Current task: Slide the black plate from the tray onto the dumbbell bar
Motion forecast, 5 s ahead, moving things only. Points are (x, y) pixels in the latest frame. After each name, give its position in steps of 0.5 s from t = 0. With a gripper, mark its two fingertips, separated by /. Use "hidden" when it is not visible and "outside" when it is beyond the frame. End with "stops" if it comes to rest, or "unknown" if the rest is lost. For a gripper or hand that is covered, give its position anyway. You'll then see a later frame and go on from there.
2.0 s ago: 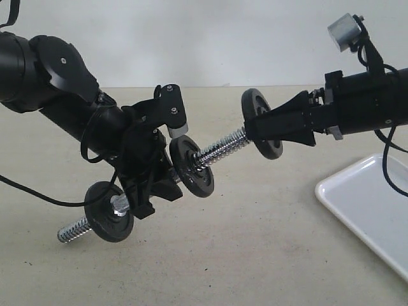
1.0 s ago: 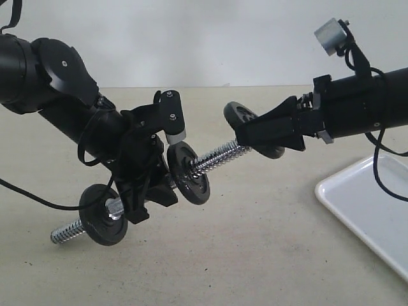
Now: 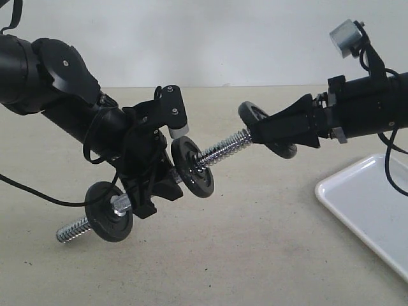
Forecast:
black weight plate: (268, 130) (267, 128) (267, 129) (266, 127) (256, 128) (234, 139) (212, 149) (204, 153) (206, 153) (200, 143) (192, 130)
chrome dumbbell bar with plates: (153, 187) (153, 187) (154, 186) (157, 185) (158, 185) (155, 184) (153, 183) (154, 181) (157, 180) (156, 178) (154, 176)
robot's left gripper: (180, 178)/(182, 192) (180, 178)/(182, 192) (181, 178)/(183, 192) (185, 175)/(188, 189) (187, 175)/(189, 189) (188, 174)/(190, 189) (186, 173)/(188, 187) (184, 169)/(186, 183) (186, 166)/(189, 180) (182, 158)/(187, 170) (177, 150)/(185, 160)
robot's right gripper: (250, 133)/(268, 129) (248, 124)/(267, 123) (250, 137)/(268, 135) (248, 127)/(266, 127) (245, 127)/(264, 126) (216, 143)/(240, 136) (180, 161)/(215, 149) (171, 159)/(213, 147) (168, 157)/(213, 146) (189, 179)/(233, 160) (220, 174)/(221, 173)

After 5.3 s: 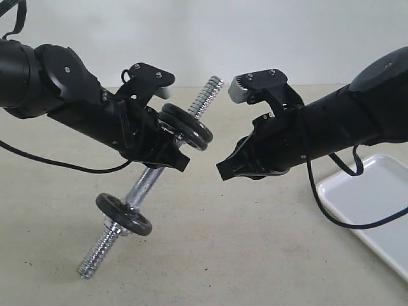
black weight plate: (187, 123) (182, 127) (181, 152) (178, 153) (175, 149) (180, 150) (185, 152) (206, 152) (232, 150) (246, 152) (253, 152)
chrome dumbbell bar with plates: (152, 175) (156, 184) (158, 204) (165, 203) (168, 201) (171, 200) (174, 199) (199, 199) (230, 200) (247, 202) (255, 203)
robot's left gripper: (174, 149)/(185, 156) (174, 156)/(186, 158) (174, 180)/(187, 180) (176, 177)/(189, 174) (176, 174)/(188, 170) (175, 174)/(188, 170) (174, 173)/(188, 169) (175, 138)/(190, 132) stops
robot's right gripper: (222, 170)/(223, 169) (239, 173)/(240, 173) (305, 191)/(306, 191) (334, 191)/(335, 190) (336, 192)/(337, 191) (339, 173)/(340, 172) (338, 171)/(339, 170) (334, 171)/(335, 171) stops

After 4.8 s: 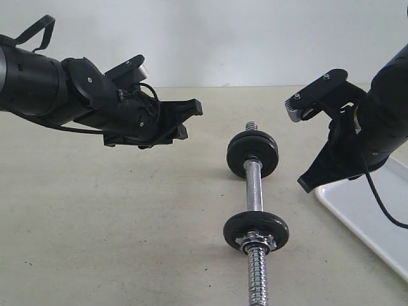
black weight plate: (253, 152) (254, 152) (247, 151) (241, 151) (235, 151) (228, 150) (228, 150) (238, 150) (251, 151) (265, 152) (268, 152)
chrome dumbbell bar with plates: (255, 203) (256, 203) (247, 202) (240, 201) (233, 201) (225, 200) (225, 201) (236, 201) (253, 202) (270, 203) (273, 203)
robot's left gripper: (175, 137)/(189, 132) (178, 137)/(184, 136) (173, 144)/(175, 144) (165, 187)/(168, 188) (180, 195)/(183, 196) (203, 196)/(205, 196) (212, 179)/(214, 179) (222, 167)/(225, 167) (223, 170)/(225, 170) (223, 171)/(225, 171) (223, 155)/(225, 155)
robot's right gripper: (333, 171)/(334, 170) (333, 171)/(334, 170) (332, 171)/(333, 170) (328, 172)/(329, 172) (323, 170)/(324, 170) (320, 171)/(321, 170) (321, 172)/(322, 171) (320, 171)/(321, 170) (321, 172)/(322, 172) (321, 172)/(322, 172) (325, 171)/(326, 170)

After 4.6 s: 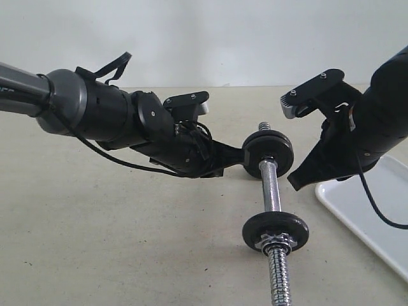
robot's left gripper: (223, 171)/(225, 171) (217, 136)/(219, 136) (122, 34)/(125, 34) outside outside outside outside outside outside outside outside
robot's right gripper: (321, 172)/(322, 172) (330, 168)/(331, 167) (365, 120)/(366, 119) outside outside outside outside (388, 134)/(389, 134) (352, 156)/(353, 155) (344, 185)/(345, 184) (343, 210)/(344, 209)

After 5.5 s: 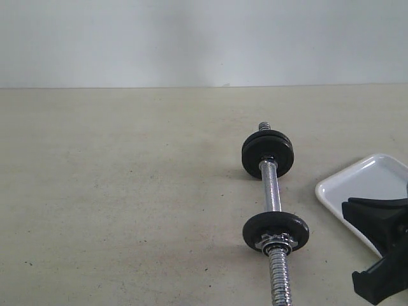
robot's right gripper: (343, 209)/(344, 209) (354, 207)/(355, 206) outside outside outside outside outside stops

